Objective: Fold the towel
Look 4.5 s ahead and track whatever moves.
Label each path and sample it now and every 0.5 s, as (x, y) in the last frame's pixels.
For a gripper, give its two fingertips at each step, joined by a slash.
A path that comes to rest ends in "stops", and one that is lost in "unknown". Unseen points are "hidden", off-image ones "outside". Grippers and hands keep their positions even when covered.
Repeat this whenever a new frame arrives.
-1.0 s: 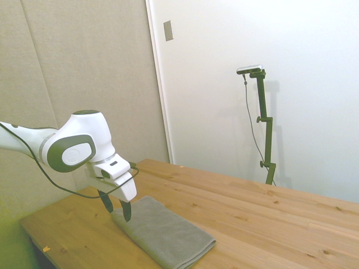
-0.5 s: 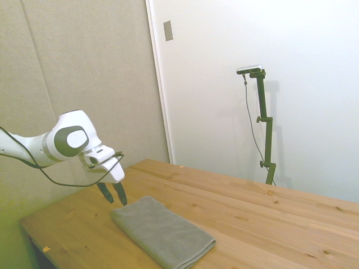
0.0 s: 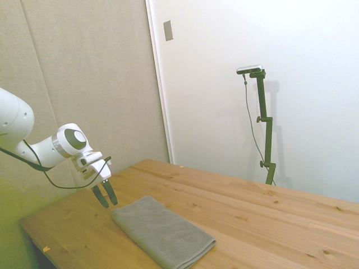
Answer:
gray towel: (161, 232) (161, 232) (161, 232) (161, 232) (161, 232) (159, 232) (161, 230) (169, 231) (177, 239) (182, 244)
gripper: (115, 202)/(107, 205) (118, 206)/(111, 210) (125, 209)/(118, 213) (126, 210)/(119, 214) (124, 213)/(120, 216) (114, 210)/(114, 210) (135, 196)/(135, 196) (154, 200)/(154, 200) (180, 228)/(180, 228) (196, 227)/(193, 224)

